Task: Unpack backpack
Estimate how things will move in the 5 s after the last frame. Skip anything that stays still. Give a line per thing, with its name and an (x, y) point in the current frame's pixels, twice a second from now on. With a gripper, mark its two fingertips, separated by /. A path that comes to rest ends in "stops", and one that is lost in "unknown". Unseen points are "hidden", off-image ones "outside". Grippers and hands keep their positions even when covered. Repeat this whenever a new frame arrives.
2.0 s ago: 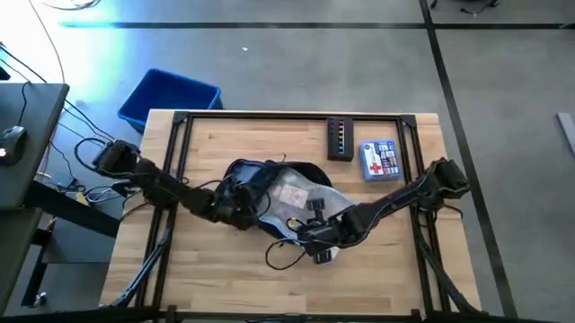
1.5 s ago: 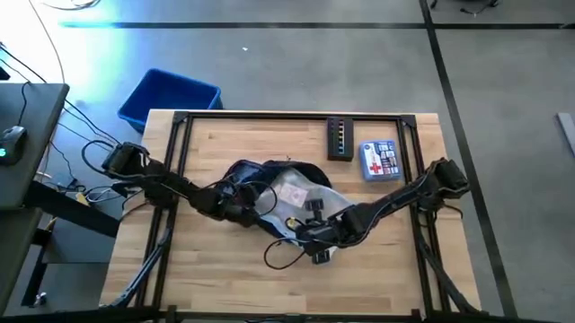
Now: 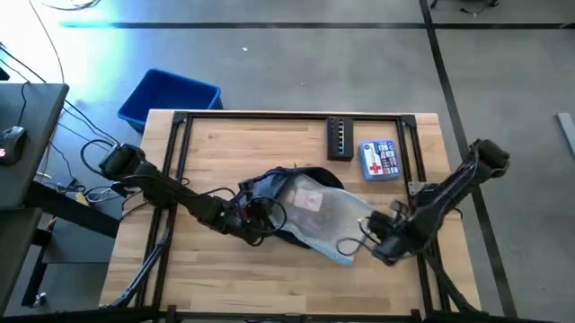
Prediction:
dark blue backpack: (291, 205) (265, 194) (242, 182) (234, 178) (234, 179) (235, 180) (242, 184) (255, 192) stops
translucent mesh zipper pouch: (323, 216) (303, 207) (277, 200) (264, 199) (264, 199) (265, 200) (271, 203) (286, 209) (281, 206) stops
left gripper: (274, 212)/(277, 215) (257, 199)/(261, 202) (241, 188)/(248, 189) (241, 179)/(245, 183) (252, 172)/(250, 179) (265, 165)/(263, 173) (265, 176)/(262, 182) (271, 188)/(269, 193) (259, 201)/(259, 205) (247, 205)/(250, 209) (243, 210)/(247, 213)
right gripper: (361, 226)/(365, 219) (334, 219)/(338, 212) (316, 217)/(320, 209) (312, 219)/(315, 209) (312, 221)/(315, 211) (312, 224)/(315, 215) (311, 230)/(315, 220) (308, 234)/(310, 225) (297, 235)/(298, 227) stops

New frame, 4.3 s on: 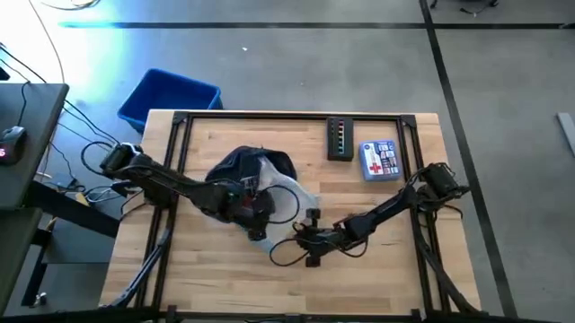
dark blue backpack: (252, 187) (252, 190) (251, 189) (258, 182) (259, 182) (257, 184) (256, 186) (257, 189) (257, 192) (258, 196) (244, 218)
translucent mesh zipper pouch: (279, 205) (279, 205) (279, 205) (282, 199) (282, 198) (281, 198) (280, 198) (281, 200) (281, 202) (281, 205) (268, 220)
left gripper: (250, 205)/(252, 210) (243, 205)/(247, 208) (243, 216)/(247, 220) (249, 212)/(254, 215) (253, 212)/(257, 215) (256, 214)/(260, 217) (259, 215)/(262, 219) (264, 219)/(267, 223) (268, 223)/(271, 227) (273, 227)/(276, 231) (266, 239)/(268, 243)
right gripper: (293, 236)/(294, 229) (294, 235)/(295, 230) (294, 235)/(295, 230) (294, 235)/(295, 230) (293, 235)/(294, 230) (292, 235)/(293, 230) (291, 235)/(292, 230) (290, 235)/(291, 229) (290, 234)/(290, 229) (289, 234)/(289, 229) (277, 238)/(277, 233)

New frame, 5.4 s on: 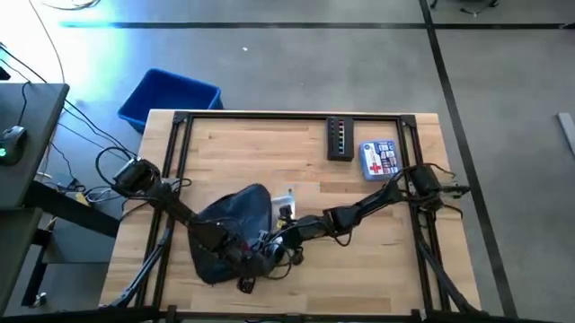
dark blue backpack: (233, 235) (227, 248) (227, 257) (230, 257) (244, 246) (256, 229) (255, 225) (247, 222) (231, 211) (237, 209) (261, 215)
translucent mesh zipper pouch: (257, 232) (255, 240) (252, 247) (257, 250) (264, 250) (266, 252) (268, 258) (257, 252) (247, 237) (250, 235) (262, 247)
left gripper: (260, 249)/(262, 253) (244, 253)/(248, 257) (225, 242)/(229, 245) (222, 233)/(226, 236) (243, 226)/(247, 230) (256, 233)/(260, 240) (245, 251)/(250, 261) (239, 263)/(242, 272) (239, 266)/(240, 276) (231, 271)/(230, 281) (226, 261)/(227, 270)
right gripper: (268, 241)/(267, 236) (269, 244)/(268, 239) (268, 250)/(267, 244) (267, 257)/(266, 251) (267, 265)/(266, 259) (265, 277)/(266, 269) (264, 276)/(266, 266) (260, 249)/(260, 240) (244, 215)/(244, 209) (236, 192)/(236, 187) (260, 187)/(260, 182)

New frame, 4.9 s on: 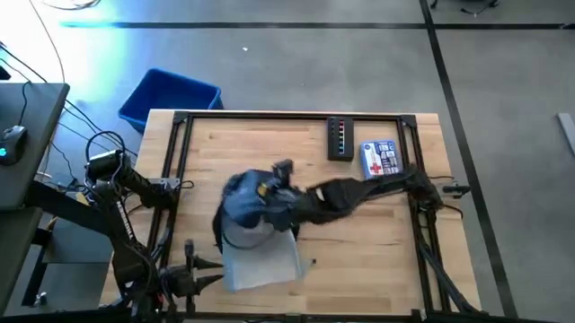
dark blue backpack: (257, 214) (279, 216) (287, 189) (290, 191) (290, 191) (290, 191) (290, 191) (294, 199) (302, 216) (301, 217) (301, 211)
translucent mesh zipper pouch: (261, 245) (270, 256) (279, 231) (278, 229) (278, 229) (278, 229) (278, 229) (281, 238) (289, 261) (290, 259) (294, 248)
left gripper: (224, 266)/(224, 275) (235, 240)/(238, 250) (240, 243)/(242, 253) (249, 232)/(251, 241) (249, 203)/(254, 211) (268, 195)/(274, 203) (278, 179)/(281, 188) (279, 192)/(281, 197) (279, 212)/(282, 217) stops
right gripper: (252, 193)/(252, 188) (295, 164)/(296, 159) (314, 130)/(317, 128) (323, 132)/(331, 132) (325, 161)/(328, 153) (314, 208)/(315, 197) (317, 221)/(318, 209) (310, 223)/(310, 212) (298, 223)/(299, 214) (289, 222)/(290, 215) (290, 223)/(291, 218)

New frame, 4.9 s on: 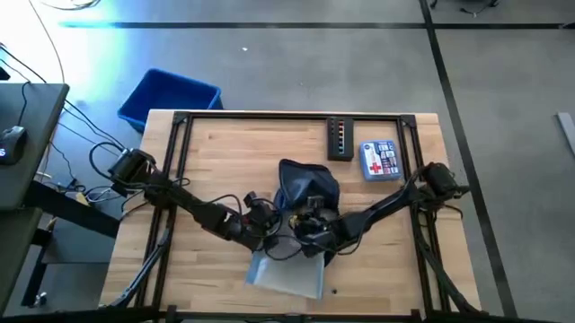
dark blue backpack: (301, 214) (303, 199) (292, 192) (290, 199) (290, 207) (291, 216) (296, 224) (301, 216) stops
translucent mesh zipper pouch: (291, 251) (304, 233) (306, 222) (303, 230) (295, 239) (291, 248) (298, 257) (289, 256) stops
left gripper: (279, 216)/(282, 221) (279, 216)/(282, 221) (281, 218)/(284, 223) (277, 220)/(280, 224) (268, 220)/(271, 224) (263, 222)/(266, 226) (270, 224)/(273, 229) (264, 214)/(269, 222) (305, 207)/(307, 218) (317, 204)/(317, 214) (316, 214)/(316, 221)
right gripper: (289, 224)/(290, 219) (293, 219)/(295, 214) (280, 201)/(281, 196) (279, 207)/(280, 201) (291, 223)/(293, 215) (310, 239)/(314, 229) (314, 240)/(318, 231) (325, 236)/(332, 225) (337, 236)/(342, 223) (329, 244)/(334, 231) (318, 234)/(322, 225)

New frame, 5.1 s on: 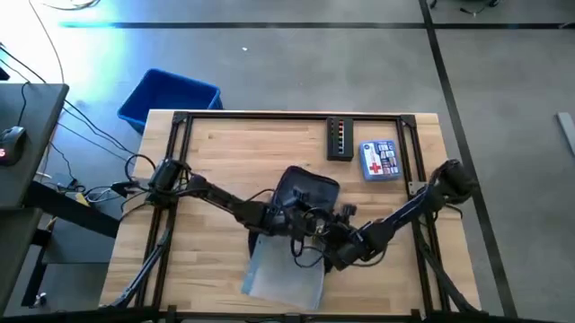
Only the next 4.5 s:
dark blue backpack: (297, 220) (294, 215) (298, 212) (302, 216) (303, 223) (304, 229) (289, 195) (272, 168) stops
translucent mesh zipper pouch: (287, 260) (283, 253) (294, 244) (308, 245) (308, 255) (308, 262) (290, 230) (279, 196) stops
left gripper: (315, 216)/(315, 223) (312, 215)/(312, 220) (311, 215)/(311, 221) (311, 217)/(310, 222) (310, 221)/(309, 227) (309, 225)/(308, 231) (308, 226)/(307, 232) (297, 221)/(299, 228) (262, 214)/(267, 222) (260, 207)/(263, 216)
right gripper: (315, 231)/(320, 223) (309, 223)/(312, 217) (314, 216)/(317, 211) (320, 223)/(323, 217) (324, 250)/(328, 243) (328, 274)/(331, 266) (310, 248)/(313, 238) (300, 244)/(307, 234) (296, 239)/(312, 249) (296, 239)/(312, 249)

